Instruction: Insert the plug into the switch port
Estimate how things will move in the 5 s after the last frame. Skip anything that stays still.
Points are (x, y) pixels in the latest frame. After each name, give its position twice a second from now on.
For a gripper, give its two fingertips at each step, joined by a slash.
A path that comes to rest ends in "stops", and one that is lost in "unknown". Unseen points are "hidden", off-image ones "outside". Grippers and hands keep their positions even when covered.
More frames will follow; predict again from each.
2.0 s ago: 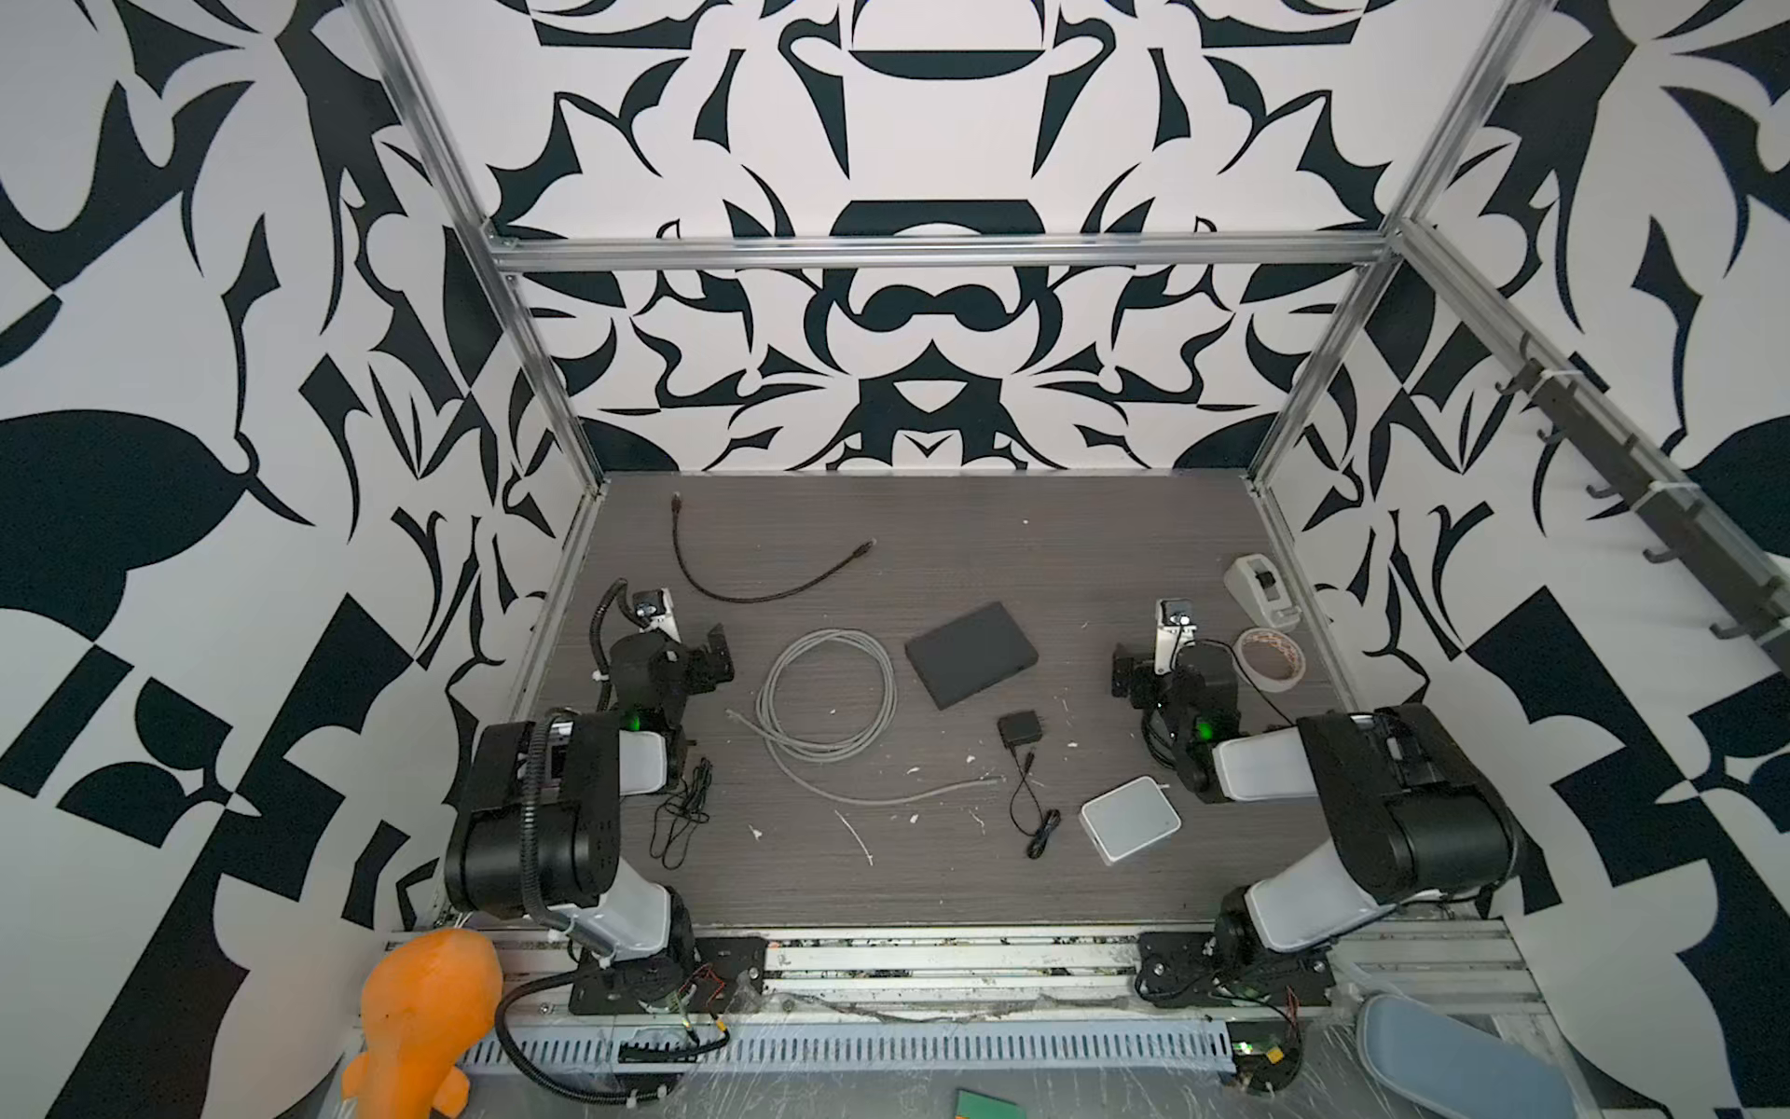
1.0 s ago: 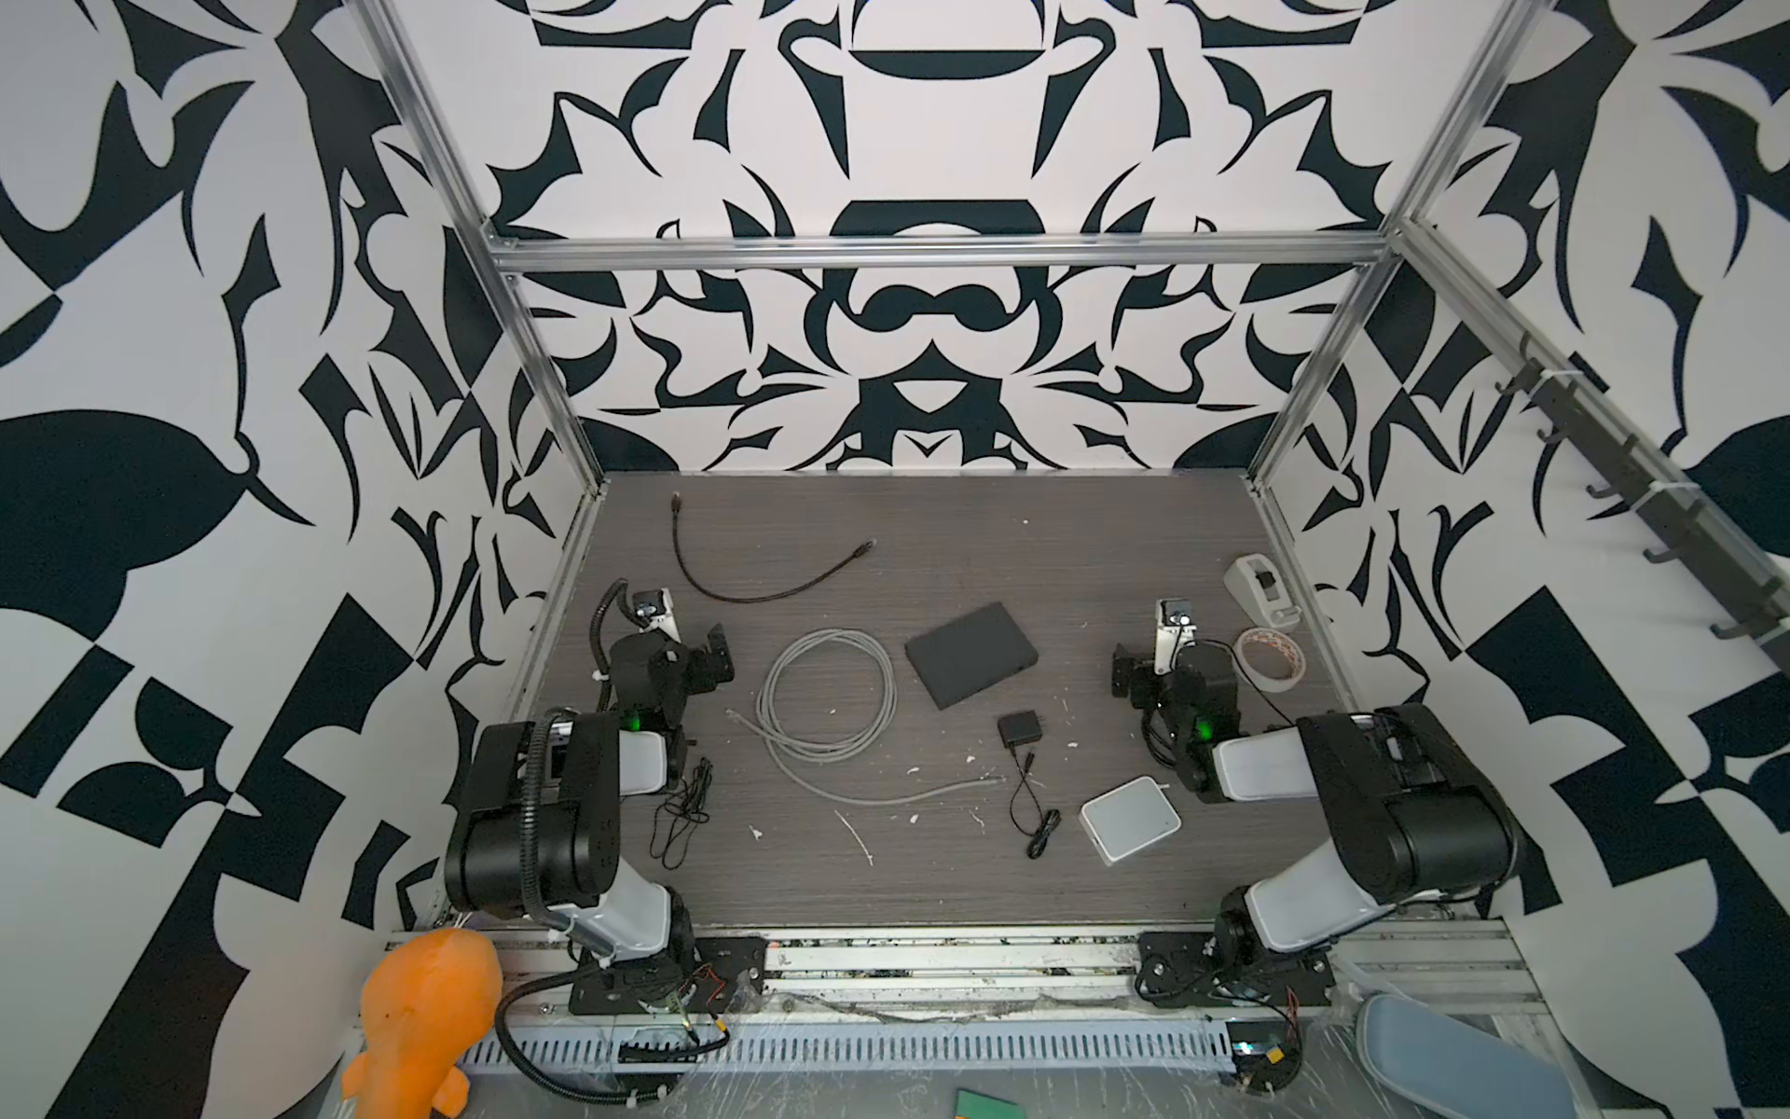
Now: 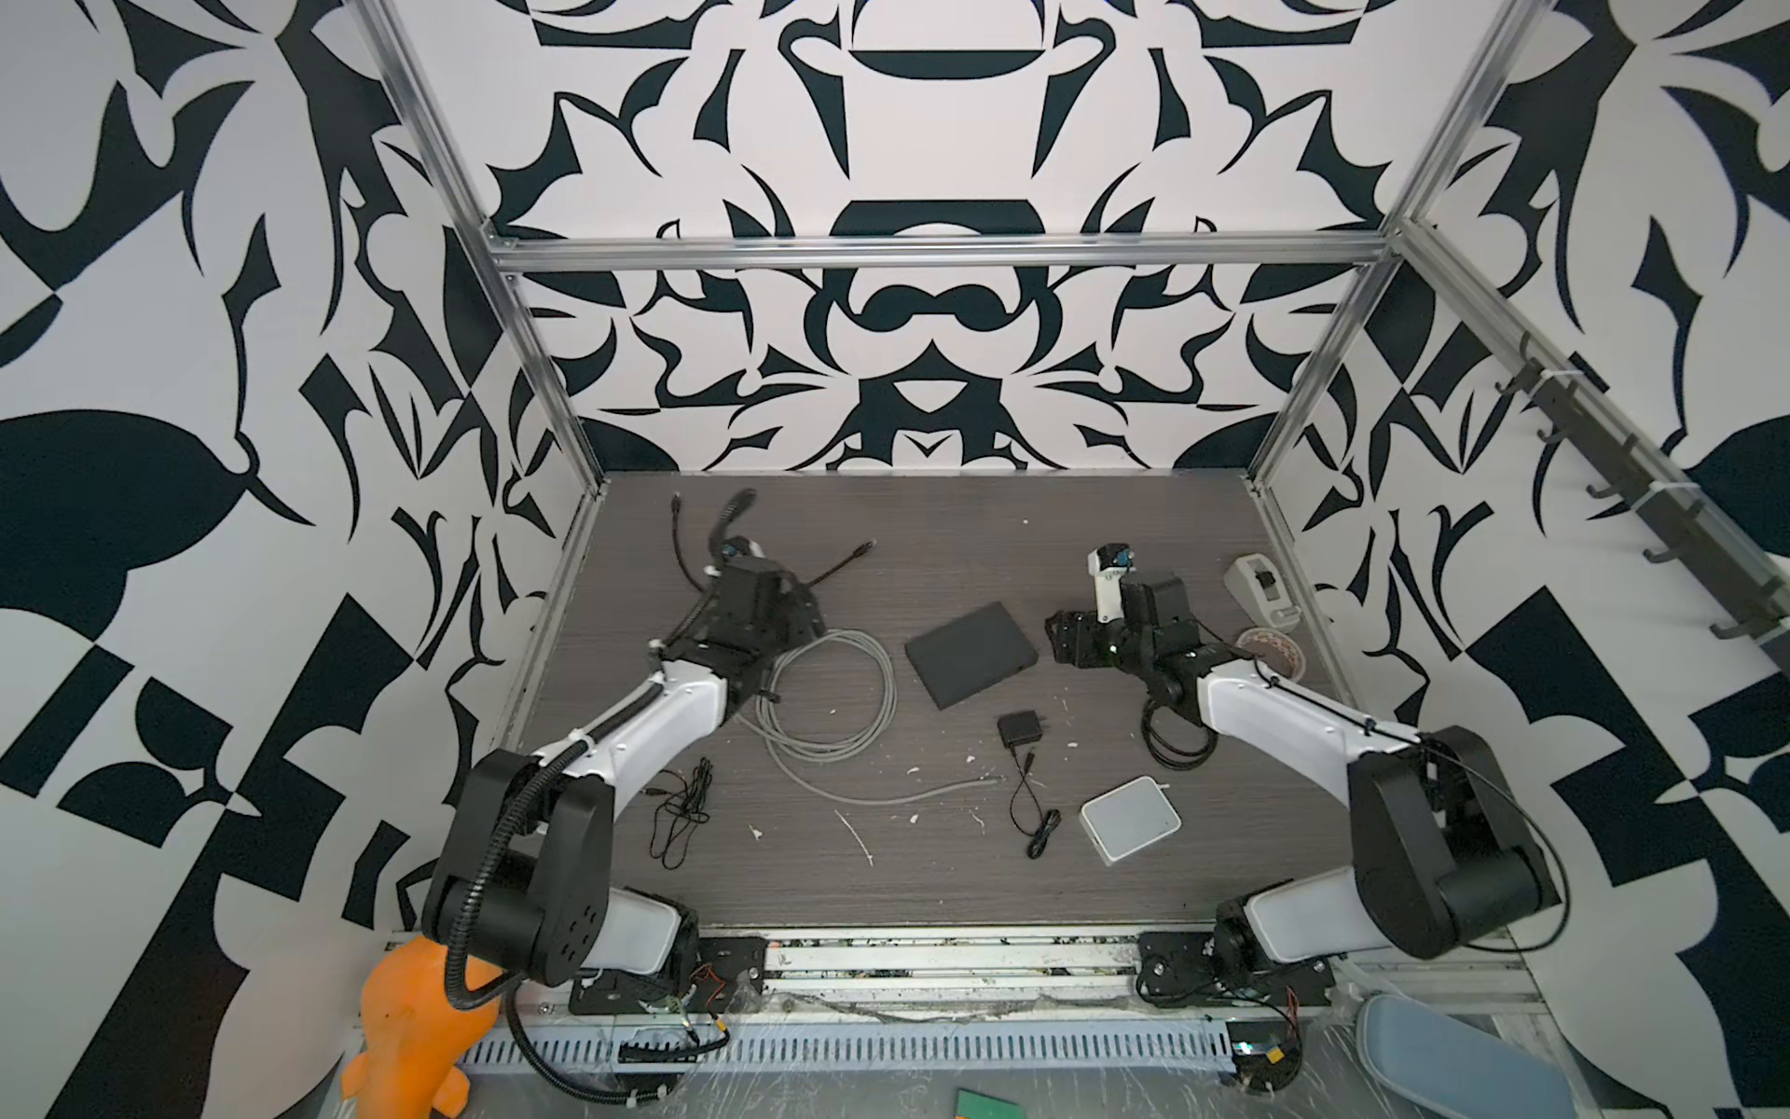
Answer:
black power adapter with cord: (643, 808) hidden (643, 808) (643, 808) (643, 808) (643, 808) (645, 805) (664, 747) (700, 639) (808, 576) (890, 570)
robot's left gripper: (761, 617)/(806, 598) (904, 669)/(945, 656) (923, 672)/(964, 658) (935, 665)/(976, 654) (785, 654)/(832, 634) (687, 778)/(736, 753) (690, 799)/(724, 782) (688, 741)/(696, 738) (674, 575)/(680, 572) (821, 497)/(828, 494) (924, 510)/(931, 509)
robot's right gripper: (1050, 622)/(1100, 621) (1005, 638)/(1045, 641) (995, 636)/(1032, 643) (995, 602)/(1034, 611) (1021, 589)/(1066, 595) (1006, 617)/(1052, 621) (1008, 616)/(1054, 619) (1008, 597)/(1055, 597) stops

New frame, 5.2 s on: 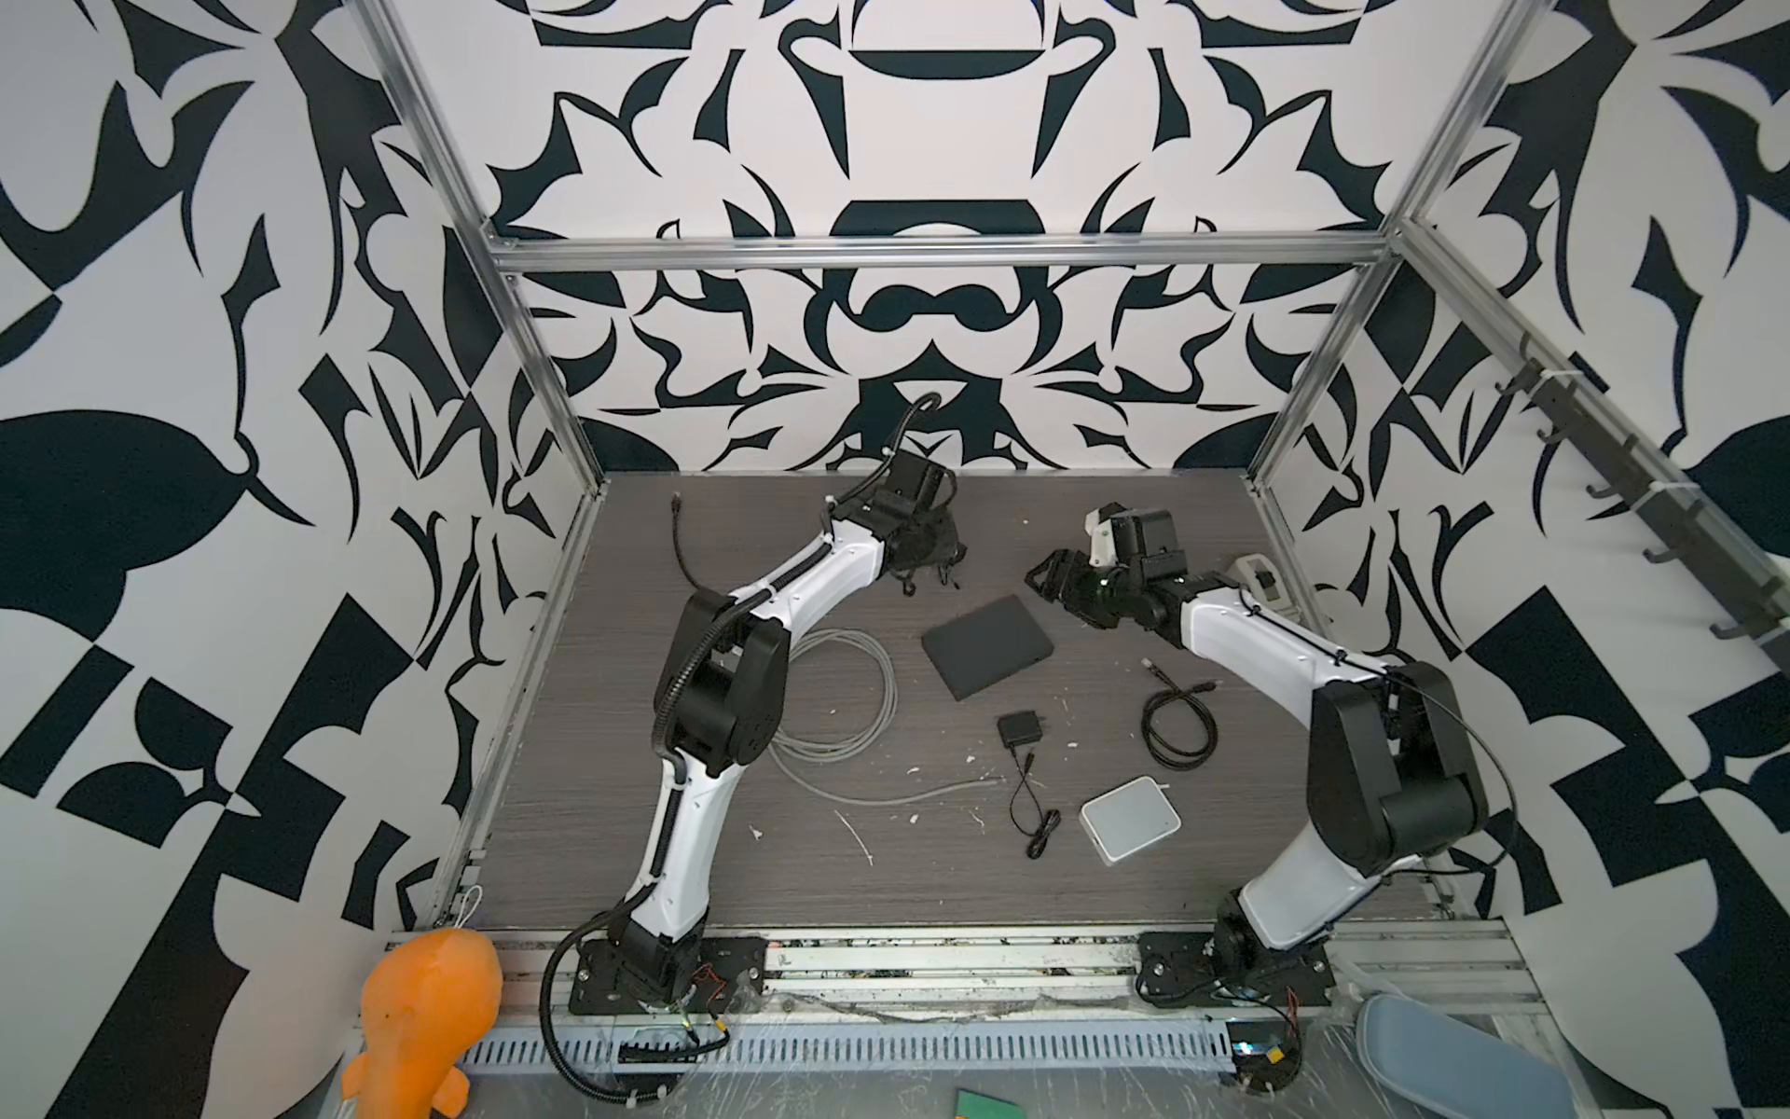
black power adapter with cord: (923, 568) (915, 579) (907, 590) (901, 599) (901, 599) (901, 598) (902, 598) (932, 594) (940, 593) stops
robot's left gripper: (936, 542)/(944, 540) (904, 606)/(943, 600) (843, 566)/(874, 552) (816, 582)/(848, 567) (813, 584)/(845, 570) (809, 581)/(842, 568) (811, 573)/(844, 559) (847, 543)/(869, 525) (887, 568)/(905, 550) (894, 571)/(903, 561) (894, 576)/(897, 572)
robot's right gripper: (1025, 578)/(1057, 596) (987, 576)/(1016, 591) (935, 550)/(954, 553) (920, 585)/(938, 589) (905, 575)/(920, 578) (906, 571)/(918, 573) (902, 581)/(904, 581) (904, 569)/(905, 569) (904, 577)/(904, 577) stops

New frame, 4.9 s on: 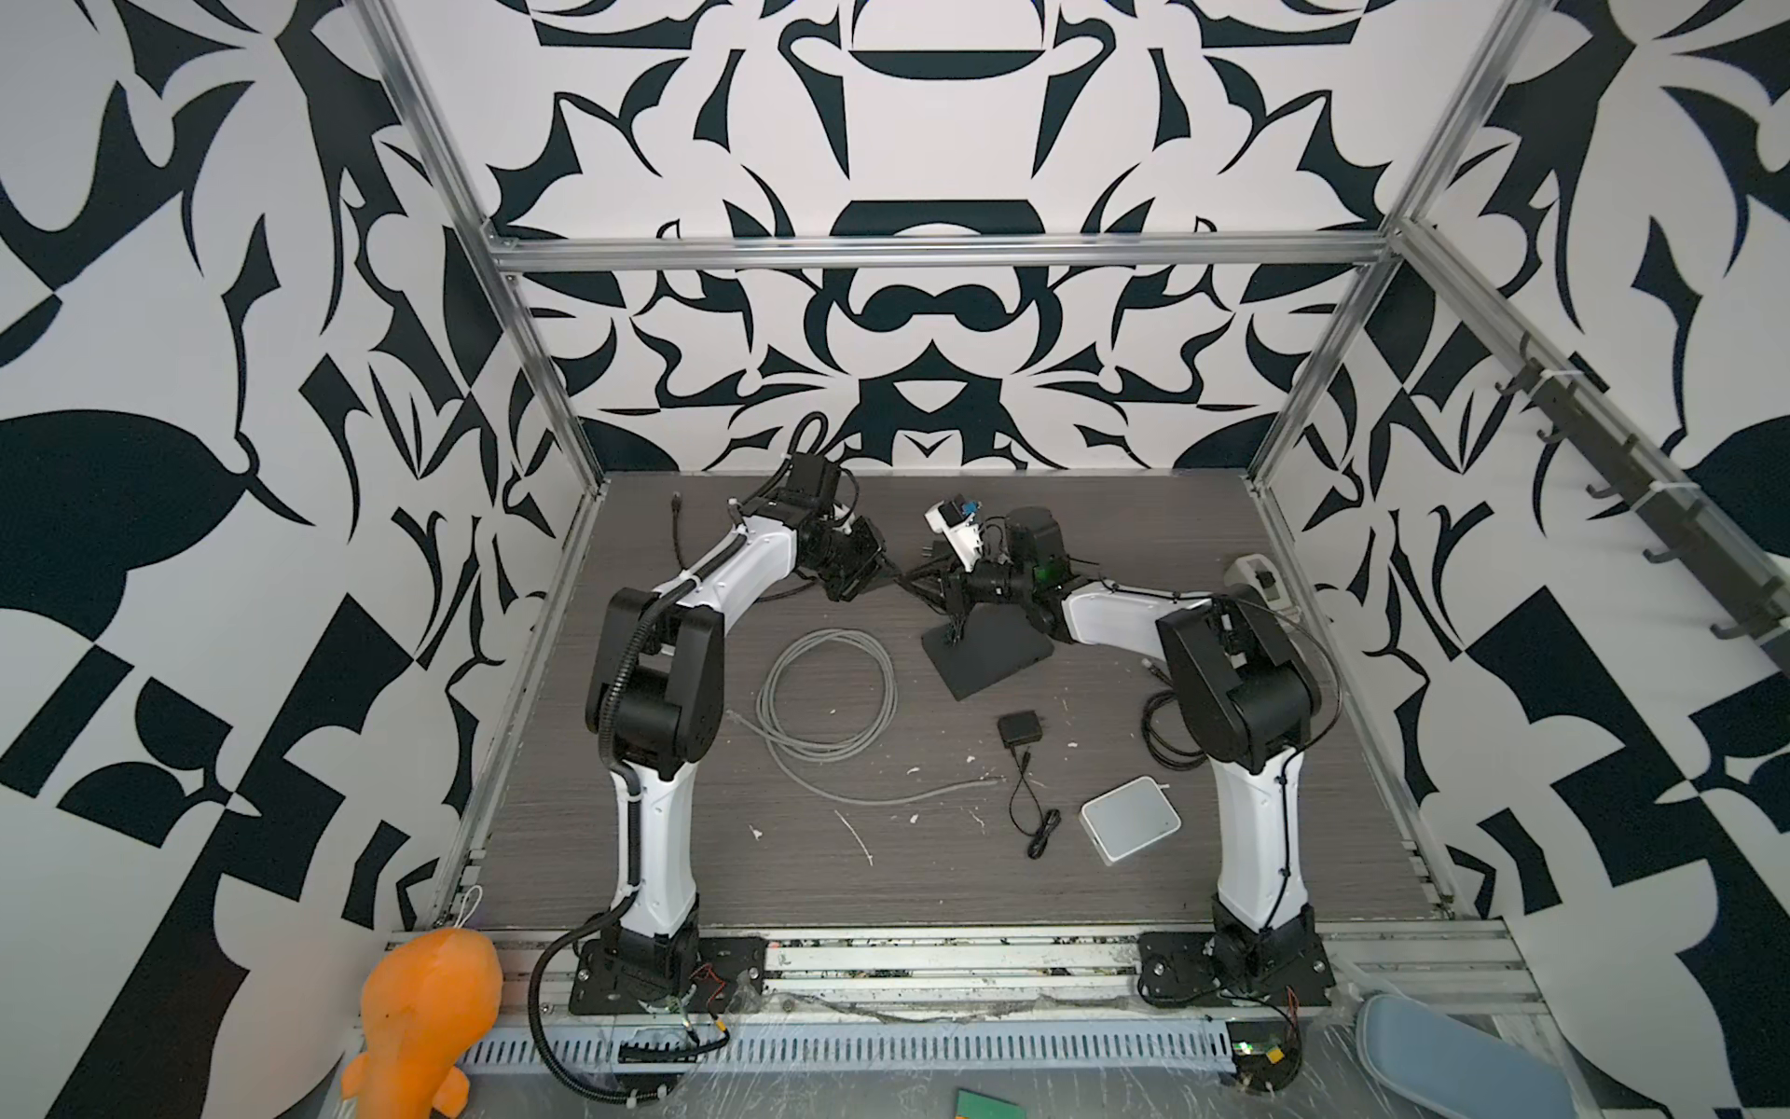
black power adapter with cord: (945, 593) (954, 596) (952, 596) (951, 596) (951, 596) (951, 596) (959, 596) (993, 587) (1028, 577) stops
robot's left gripper: (895, 576)/(898, 573) (894, 575)/(897, 572) (897, 576)/(900, 573) (897, 576)/(900, 573) (897, 576)/(900, 573) (898, 579)/(901, 575) (881, 587)/(903, 564) (893, 589)/(922, 570) (933, 597)/(965, 586) stops
robot's right gripper: (901, 580)/(907, 574) (919, 593)/(931, 577) (906, 598)/(914, 582) (906, 598)/(913, 586) (903, 596)/(910, 584) (901, 592)/(906, 582) (915, 592)/(917, 588) (1043, 515)/(1046, 514) (1098, 559)/(1100, 559) (1061, 657)/(1063, 656) (1050, 607)/(1067, 607)

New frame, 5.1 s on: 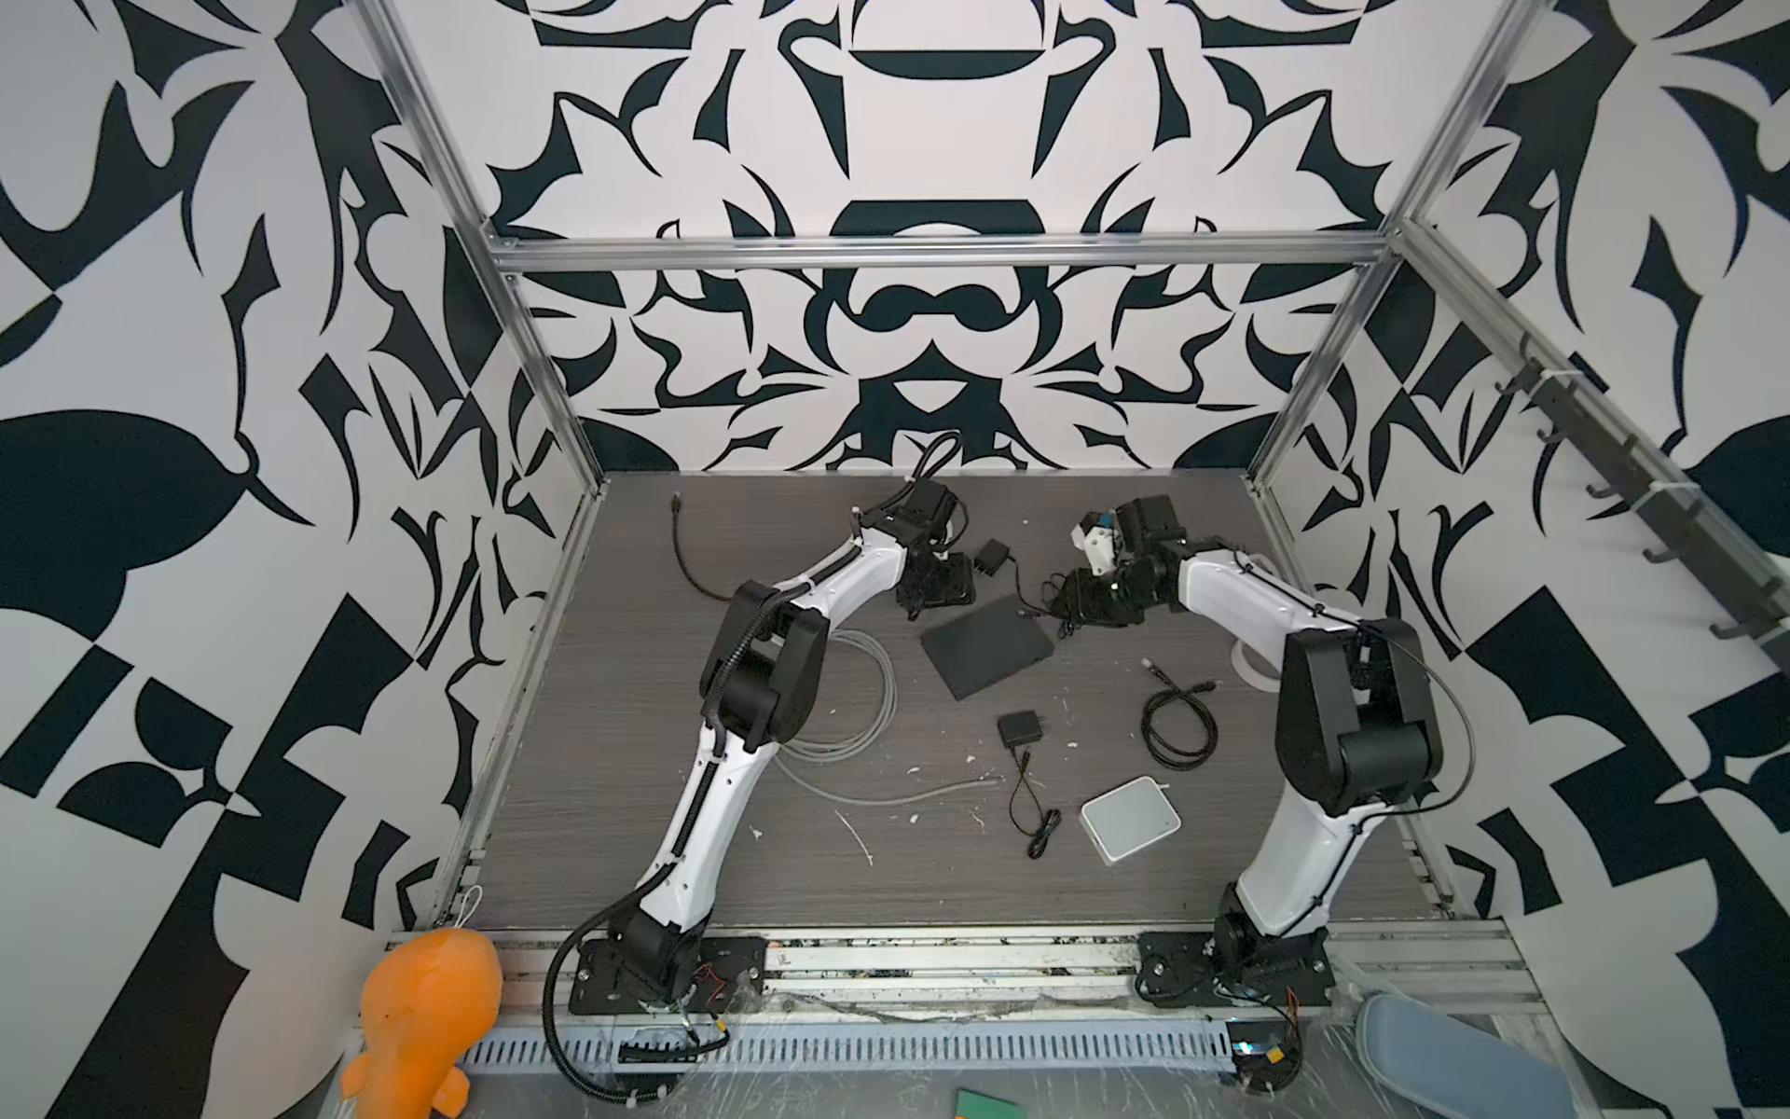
robot's left gripper: (939, 600)/(972, 596) (945, 606)/(978, 603) (927, 635)/(953, 632) (910, 633)/(935, 628) (894, 628)/(919, 621) (896, 622)/(921, 615) (898, 615)/(924, 608) (898, 613)/(923, 606) (938, 581)/(962, 573) (988, 602)/(1007, 588) (1002, 580)/(1014, 567)
robot's right gripper: (1050, 611)/(1070, 613) (1021, 646)/(1041, 660) (974, 616)/(993, 629) (1009, 573)/(1023, 565) (1023, 622)/(1028, 606) (1027, 619)/(1030, 603) (1025, 611)/(1029, 593) (1030, 614)/(1031, 611) (1035, 594)/(1036, 594) (1026, 590)/(1026, 589) (1022, 588)/(1023, 588)

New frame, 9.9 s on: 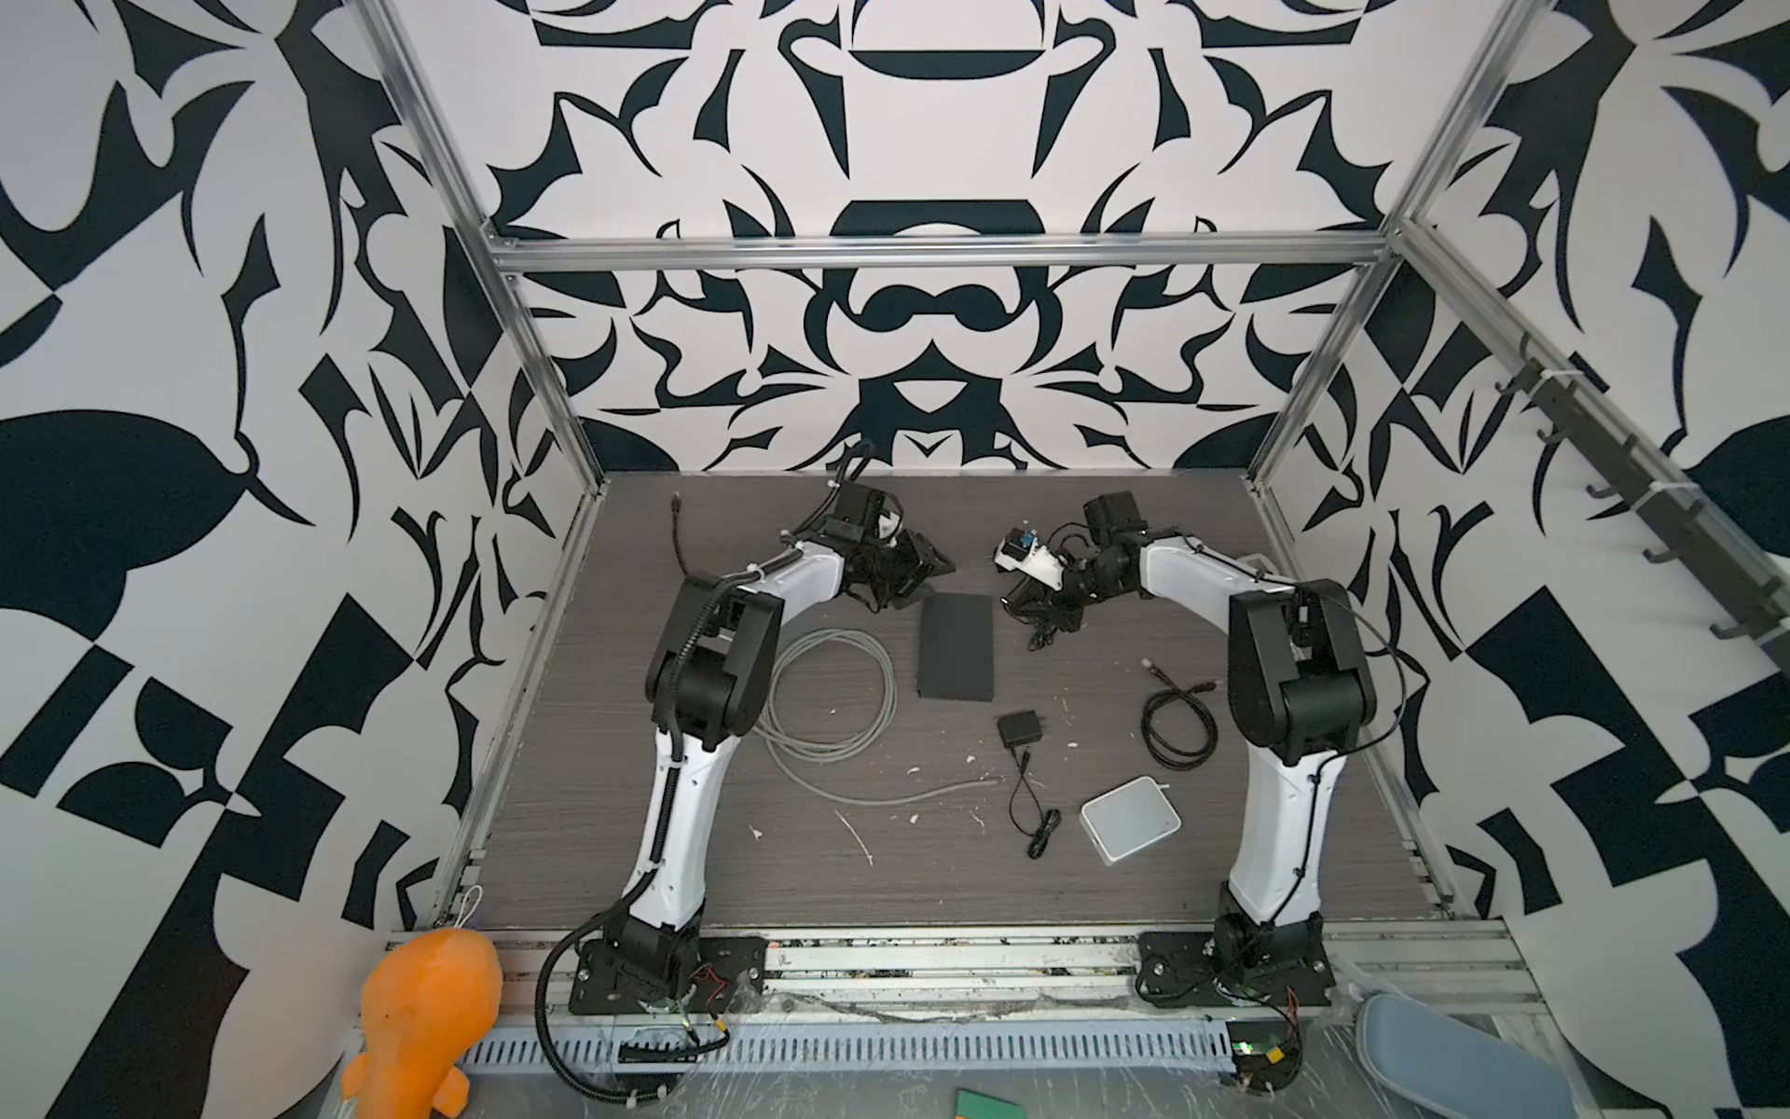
robot's left gripper: (936, 589)/(957, 568) (913, 606)/(940, 590) (918, 609)/(947, 597) (907, 587)/(935, 576) (908, 600)/(936, 590) (910, 601)/(937, 590) (906, 612)/(932, 595) (891, 613)/(922, 594) (879, 604)/(923, 592) stops
robot's right gripper: (1011, 610)/(1012, 605) (1010, 637)/(1010, 632) (999, 638)/(1000, 634) (993, 648)/(993, 644) (979, 654)/(979, 651) (989, 638)/(990, 635) (990, 633)/(990, 631) (990, 621)/(990, 620) (997, 635)/(998, 633) (986, 630)/(987, 627) (987, 655)/(989, 653)

